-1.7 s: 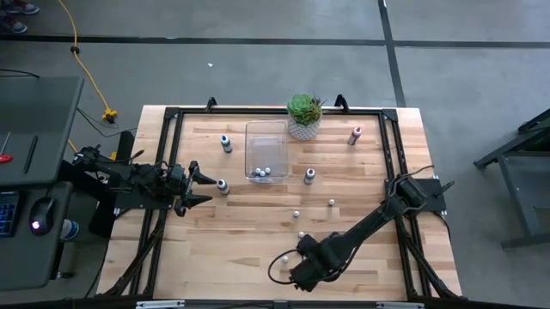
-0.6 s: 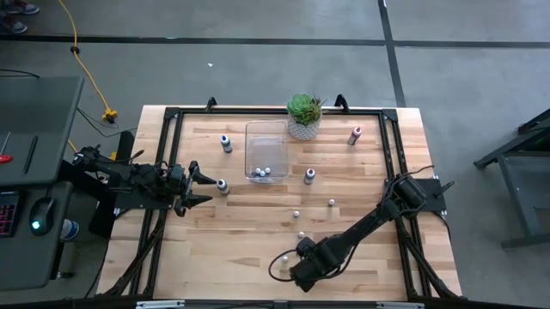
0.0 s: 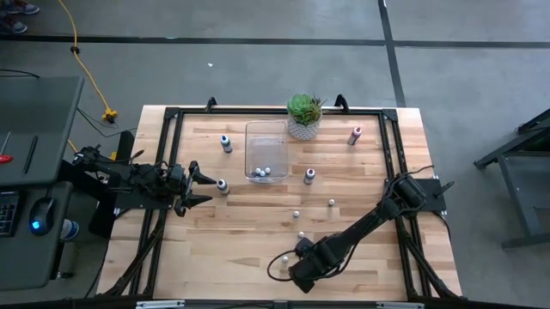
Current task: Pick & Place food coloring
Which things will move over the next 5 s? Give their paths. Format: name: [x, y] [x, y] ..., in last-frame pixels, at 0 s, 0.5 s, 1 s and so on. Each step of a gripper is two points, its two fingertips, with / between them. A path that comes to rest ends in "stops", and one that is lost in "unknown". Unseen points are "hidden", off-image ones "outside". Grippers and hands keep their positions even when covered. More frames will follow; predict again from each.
robot's right gripper: [314, 270]/[317, 267] [301, 266]/[304, 262] [274, 227]/[276, 223] [266, 168]/[267, 164] [276, 150]/[277, 146] [270, 155]/[272, 152] [273, 161]/[276, 158] [274, 166]/[277, 164] [272, 172]/[275, 170] stops

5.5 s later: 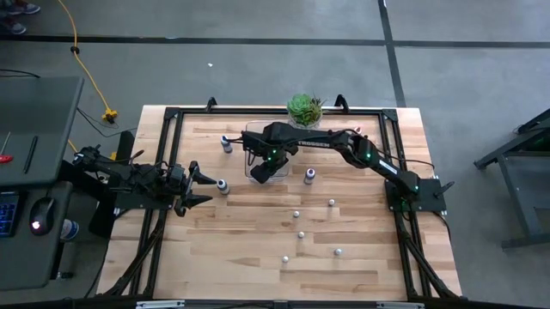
robot's right gripper: [272, 174]/[276, 170] [269, 169]/[273, 165] [268, 156]/[272, 152] [292, 161]/[296, 156] [324, 182]/[329, 179] [330, 200]/[335, 197] [328, 196]/[332, 192] [328, 198]/[337, 191] [327, 204]/[338, 198] stops

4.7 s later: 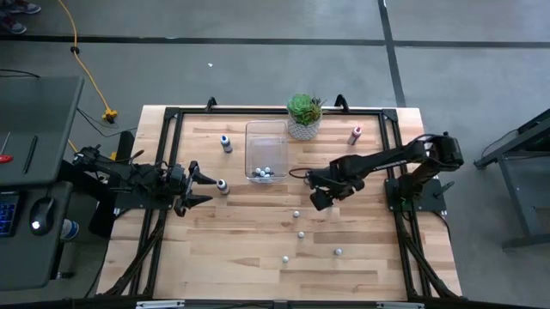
robot's right gripper: [328, 203]/[338, 198] [327, 205]/[336, 200] [329, 204]/[334, 201] [330, 204]/[333, 202] [320, 205]/[322, 204] [301, 188]/[303, 186] [287, 158]/[288, 155] [272, 137]/[274, 134] [259, 138]/[260, 135] [266, 147]/[267, 144] [277, 160]/[277, 157]

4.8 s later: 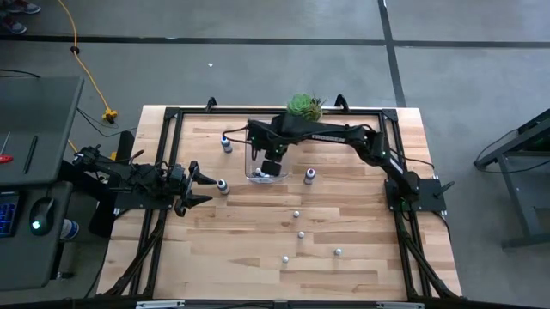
robot's right gripper: [273, 156]/[273, 153] [278, 164]/[279, 161] [278, 172]/[279, 169] [278, 173]/[279, 170] [279, 179]/[280, 176] [279, 179]/[280, 175] [275, 174]/[278, 165] [272, 157]/[275, 146] [292, 178]/[297, 168] [314, 214]/[322, 206] [296, 217]/[305, 213]

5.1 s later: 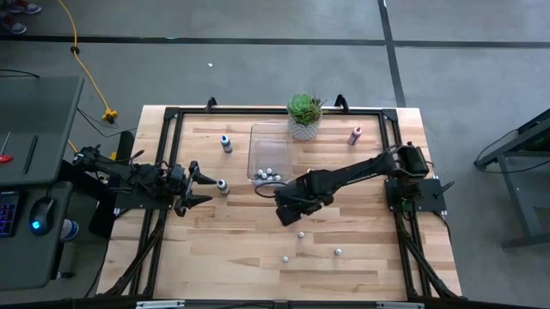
robot's right gripper: [296, 216]/[305, 212] [293, 213]/[302, 208] [291, 216]/[302, 208] [292, 216]/[302, 209] [294, 216]/[301, 211] [295, 215]/[299, 212] [294, 216]/[297, 214] [273, 204]/[275, 202] [262, 170]/[264, 169] [276, 160]/[277, 158] [277, 163]/[278, 160]

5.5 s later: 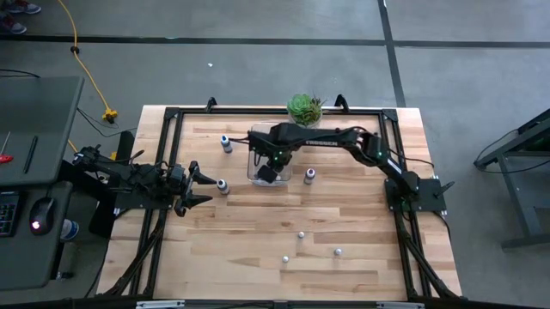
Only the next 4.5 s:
robot's right gripper: [278, 168]/[280, 166] [277, 171]/[279, 169] [276, 172]/[279, 170] [275, 174]/[278, 171] [274, 171]/[279, 167] [266, 160]/[270, 154] [294, 195]/[299, 188] [316, 231]/[316, 222] [312, 243]/[311, 232] [303, 244]/[300, 230]

